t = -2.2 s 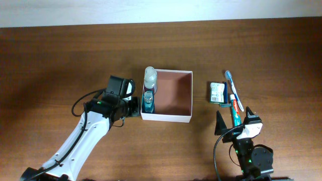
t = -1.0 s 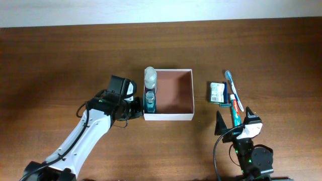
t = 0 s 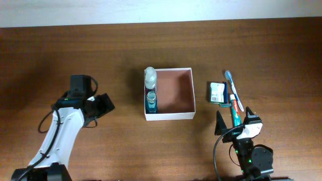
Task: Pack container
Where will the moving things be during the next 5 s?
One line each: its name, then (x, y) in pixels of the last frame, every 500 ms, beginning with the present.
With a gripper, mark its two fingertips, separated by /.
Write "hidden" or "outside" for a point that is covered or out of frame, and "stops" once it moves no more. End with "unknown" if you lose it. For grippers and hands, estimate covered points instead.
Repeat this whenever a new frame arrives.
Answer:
robot's right gripper: (218, 112)/(243, 109) (218, 112)/(243, 109) (218, 112)/(242, 109) (212, 116)/(233, 113) (227, 102)/(254, 105) (246, 104)/(277, 108) (240, 94)/(259, 94) (233, 82)/(249, 80) (232, 81)/(246, 79) (234, 89)/(245, 88) (233, 89)/(244, 88)

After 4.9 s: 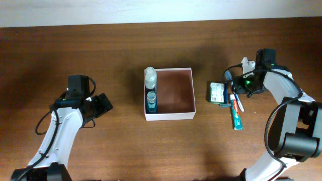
blue and white toothbrush: (234, 90) (234, 90) (234, 90) (235, 90) (236, 90) (238, 87) (239, 79) (226, 68) (204, 69) (189, 81) (177, 87)
robot's right gripper: (234, 89)/(244, 88) (233, 86)/(243, 86) (231, 87)/(240, 86) (232, 89)/(237, 88) (234, 89)/(235, 89) (235, 91)/(235, 91) (240, 75)/(240, 75) (223, 61)/(223, 61) (194, 69)/(194, 69) (186, 79)/(186, 79) (174, 83)/(174, 83)

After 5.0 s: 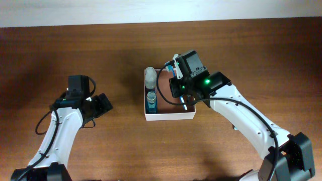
blue and white toothbrush: (177, 87) (178, 90) (177, 91) (177, 91) (177, 92) (175, 93) (171, 97) stops
robot's right gripper: (174, 83)/(174, 83) (175, 87)/(175, 87) (175, 86)/(175, 86) (175, 88)/(175, 88) (175, 90)/(175, 90) (175, 92)/(175, 92) (170, 94)/(180, 91) (173, 82)/(183, 79) (220, 83)/(232, 83) (229, 94)/(239, 94) (230, 99)/(240, 99)

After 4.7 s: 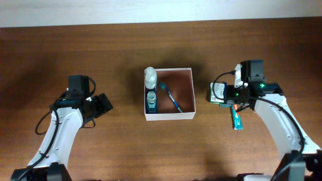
teal and red toothpaste tube: (235, 112) (235, 112) (235, 112) (235, 113) (235, 113) (235, 113) (235, 112) (236, 109) (238, 106) (236, 101) (225, 93)
robot's right gripper: (228, 95)/(238, 95) (229, 101)/(239, 101) (229, 103)/(238, 102) (232, 102)/(243, 102) (232, 100)/(242, 100) (233, 100)/(241, 100) (232, 101)/(239, 101) (234, 102)/(237, 102) (239, 95)/(240, 95) (238, 91)/(239, 91) (235, 79)/(236, 79)

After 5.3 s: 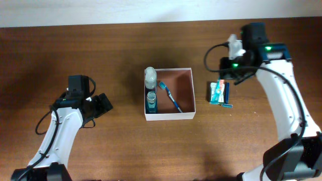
teal and red toothpaste tube: (219, 88) (190, 83) (180, 89) (178, 94) (176, 97) (178, 97) (185, 97) stops
robot's right gripper: (218, 72)/(218, 72) (188, 68)/(188, 67) (178, 75)/(178, 74) (177, 80)/(177, 80) (175, 86)/(176, 85) (172, 88)/(179, 87) (173, 87)/(179, 86) (207, 78)/(214, 78) (220, 90)/(226, 91) (225, 96)/(231, 96) (225, 93)/(231, 94)

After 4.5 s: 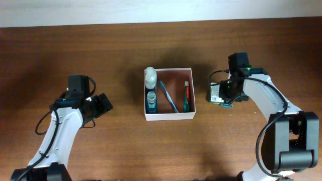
blue disposable razor: (226, 96) (226, 96) (226, 96) (230, 96) (233, 96) (234, 97) (237, 94) (223, 89) (196, 88) (181, 90) (181, 94)
robot's right gripper: (225, 96)/(231, 96) (225, 93)/(231, 94) (224, 93)/(230, 94) (227, 95)/(233, 96) (229, 96)/(231, 97) (230, 98)/(230, 98) (234, 92)/(234, 92) (219, 83)/(219, 83) (185, 84)/(186, 84) (176, 90)/(176, 90) (174, 93)/(174, 93)

